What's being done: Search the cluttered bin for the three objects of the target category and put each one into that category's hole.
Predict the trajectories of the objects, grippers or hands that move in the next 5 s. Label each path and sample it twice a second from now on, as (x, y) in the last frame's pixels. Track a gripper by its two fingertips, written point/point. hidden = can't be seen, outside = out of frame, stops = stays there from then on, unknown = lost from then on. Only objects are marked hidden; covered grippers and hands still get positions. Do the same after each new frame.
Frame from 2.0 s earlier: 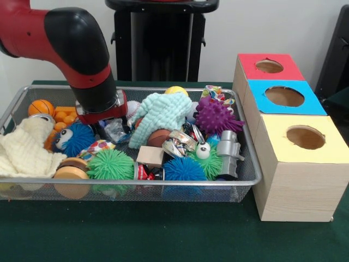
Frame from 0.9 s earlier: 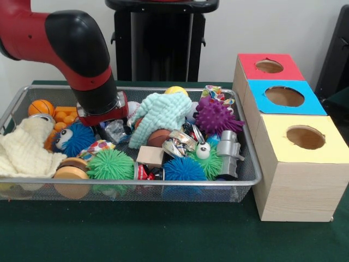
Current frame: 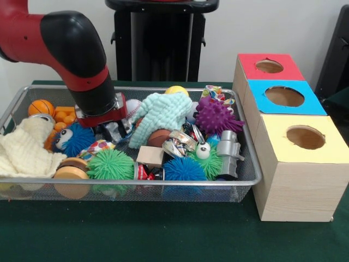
crushed clear plastic bottle: (117, 130) (115, 127) (114, 124) (118, 122) (121, 121) (119, 120) (117, 120) (115, 120) (112, 126) stops
gripper: (119, 139)/(110, 141) (115, 140)/(115, 140) (119, 139)/(119, 139) (130, 135)/(130, 135) (141, 127)/(129, 132) (144, 126)/(127, 132) (139, 125)/(123, 131) (124, 126)/(108, 133) (96, 129)/(79, 136) (88, 130)/(70, 136) (109, 127)/(91, 134)

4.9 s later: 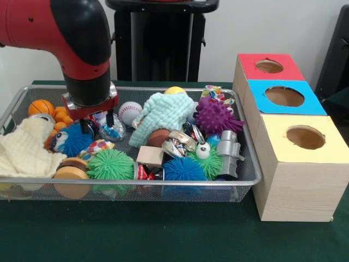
crushed clear plastic bottle: (112, 127) (111, 126) (112, 126) (112, 127) (108, 128) (106, 128) (105, 128) (104, 128) (102, 128) (98, 127) (91, 126)
crushed red cola can: (86, 126) (86, 125) (86, 125) (86, 125) (82, 126) (80, 125) (79, 125) (77, 124) (74, 121) (67, 119) (59, 118)
gripper: (105, 128)/(88, 134) (137, 118)/(119, 125) (141, 114)/(125, 122) (125, 114)/(109, 121) (117, 119)/(102, 126) (113, 121)/(97, 128) (115, 122)/(99, 129) (115, 124)/(99, 131) (114, 127)/(98, 134) (105, 129)/(89, 136) (95, 134)/(78, 140)

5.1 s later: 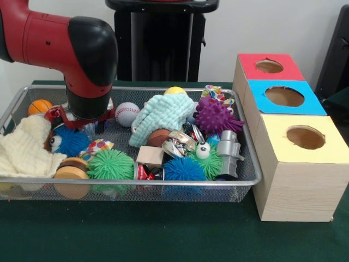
crushed clear plastic bottle: (89, 126) (86, 126) (85, 123) (83, 122) (83, 121) (93, 119) (120, 115) (139, 101) (169, 56) (185, 62) (199, 93)
crushed red cola can: (57, 117) (50, 112) (50, 112) (51, 111) (53, 110) stops
gripper: (93, 135)/(77, 140) (90, 134)/(74, 140) (89, 132)/(72, 137) (85, 130)/(72, 133) (83, 129)/(73, 132) (95, 125)/(85, 128) (129, 121)/(118, 124) (147, 107)/(136, 111) (182, 57)/(170, 62) (187, 63)/(174, 67) (207, 107)/(192, 110)

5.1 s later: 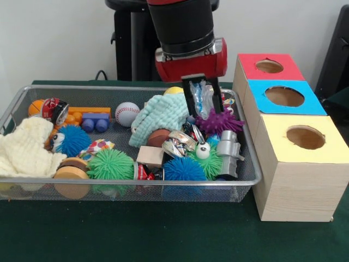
crushed clear plastic bottle: (202, 99) (220, 100) (253, 90) (267, 75) (265, 77) (255, 100) (255, 103) (255, 99) (258, 91) (260, 88) (267, 94)
gripper: (215, 115)/(201, 116) (243, 111)/(229, 113) (272, 91)/(259, 93) (275, 82)/(261, 84) (267, 92)/(254, 94) (260, 114)/(247, 115) (260, 113)/(248, 114) (260, 108)/(248, 108) (264, 98)/(251, 99) (266, 100)/(253, 101) (276, 103)/(263, 104)

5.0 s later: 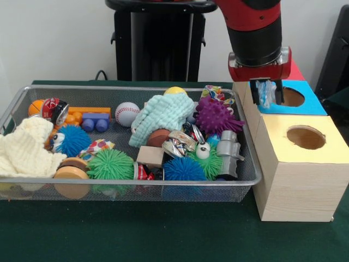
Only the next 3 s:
crushed clear plastic bottle: (267, 94) (283, 92) (294, 90) (287, 93) hidden hidden hidden
gripper: (272, 103)/(259, 104) (290, 101)/(278, 102) (300, 99)/(288, 100) (287, 103)/(275, 103) (290, 103)/(269, 102) (290, 101)/(269, 101) (283, 91)/(263, 91)

